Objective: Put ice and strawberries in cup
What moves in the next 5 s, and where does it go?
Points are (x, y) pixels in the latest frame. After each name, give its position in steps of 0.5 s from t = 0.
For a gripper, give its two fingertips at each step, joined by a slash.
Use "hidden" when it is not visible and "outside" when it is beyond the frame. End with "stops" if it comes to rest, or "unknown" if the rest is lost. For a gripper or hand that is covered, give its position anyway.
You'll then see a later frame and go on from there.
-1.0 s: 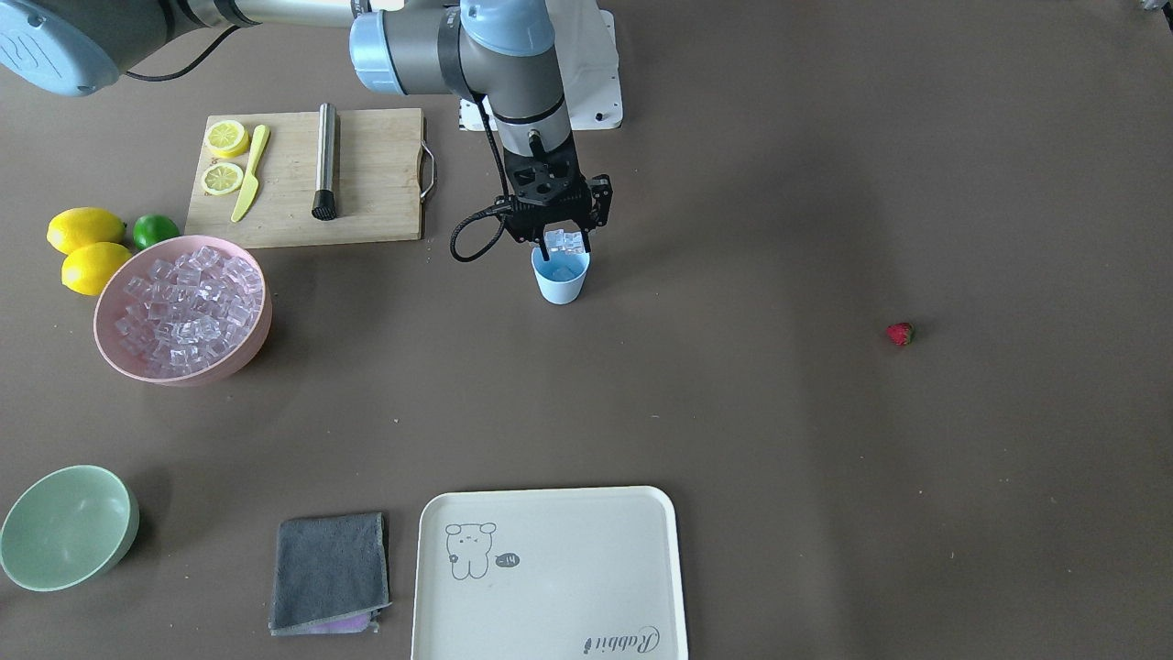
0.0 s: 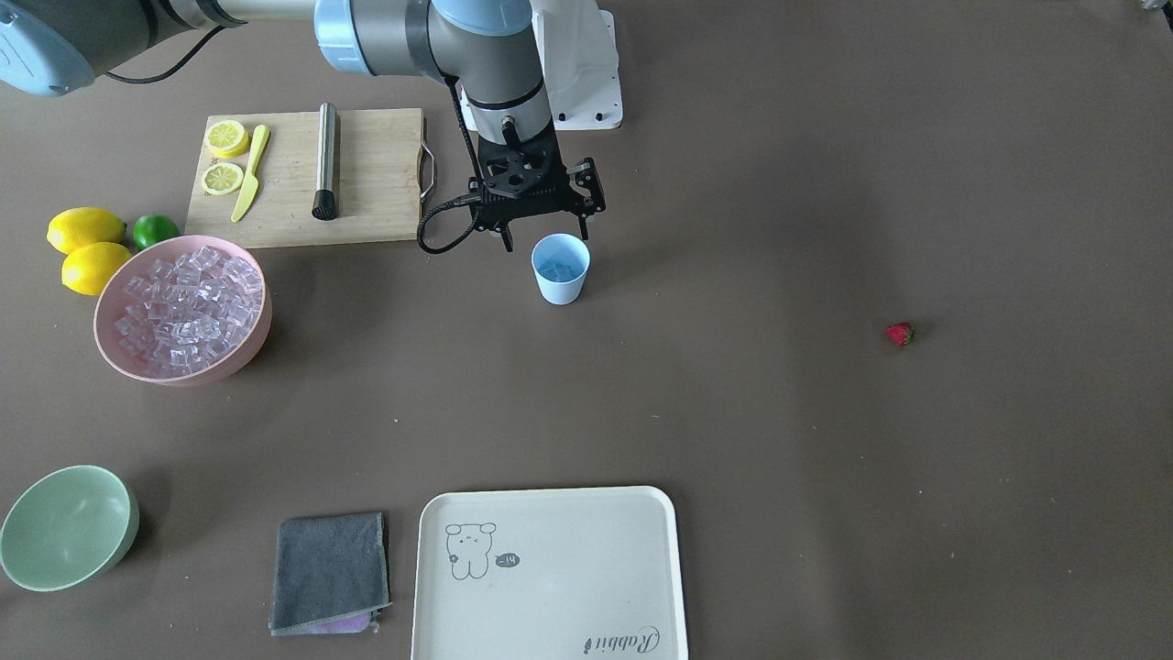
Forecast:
red strawberry: (900, 334) (900, 334) (900, 334) (900, 334) (900, 335) (900, 336) (897, 328) (889, 304) (776, 284) (659, 266) (559, 251)
left gripper: (510, 251)/(585, 238) (357, 276)/(439, 264) (241, 296)/(329, 284) (207, 305)/(295, 291) (194, 308)/(282, 293) (194, 308)/(282, 293) (194, 308)/(282, 293) (194, 308)/(282, 293) (188, 309)/(276, 295) (182, 311)/(270, 297) (176, 312)/(264, 299)
right gripper: outside outside (971, 327)/(1039, 328) (906, 331)/(973, 330) (883, 334)/(938, 333) (885, 337)/(923, 337) (884, 330)/(910, 331) (876, 305)/(904, 307) (764, 287)/(791, 288) (646, 269)/(673, 268) (542, 253)/(574, 251)

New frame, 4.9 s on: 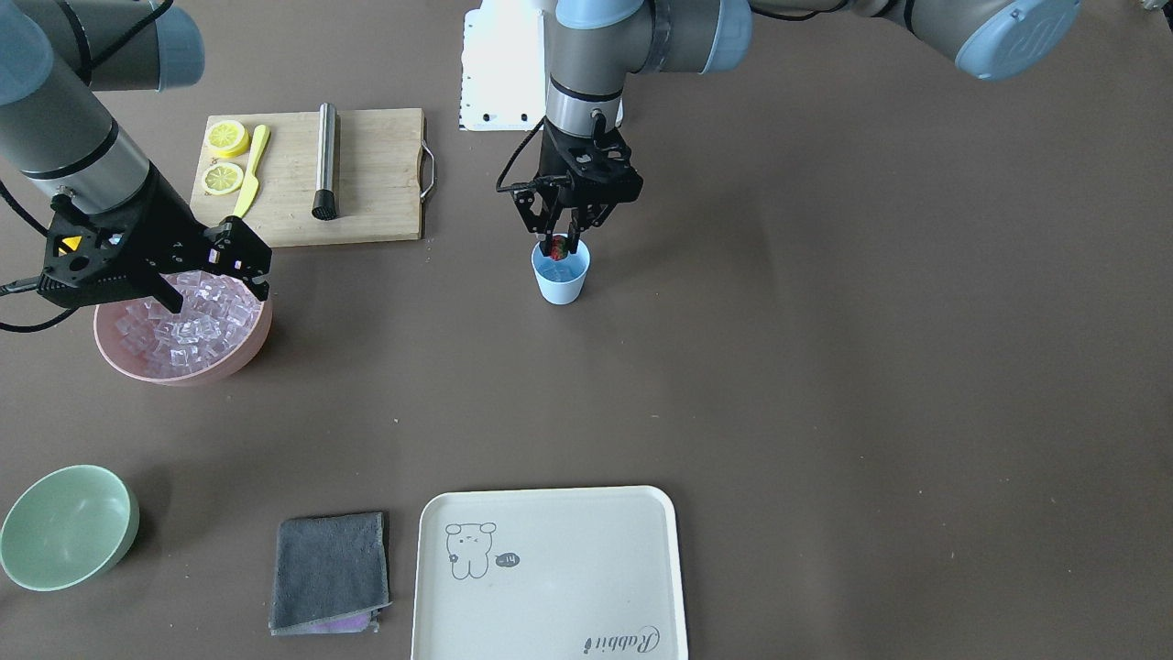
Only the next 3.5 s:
red strawberry: (557, 249) (569, 262) (569, 267) stops
right gripper: (544, 253)/(572, 251) (530, 255)/(590, 250) (684, 279)/(755, 274) (863, 306)/(942, 302) (1042, 333)/(1129, 331) outside outside outside

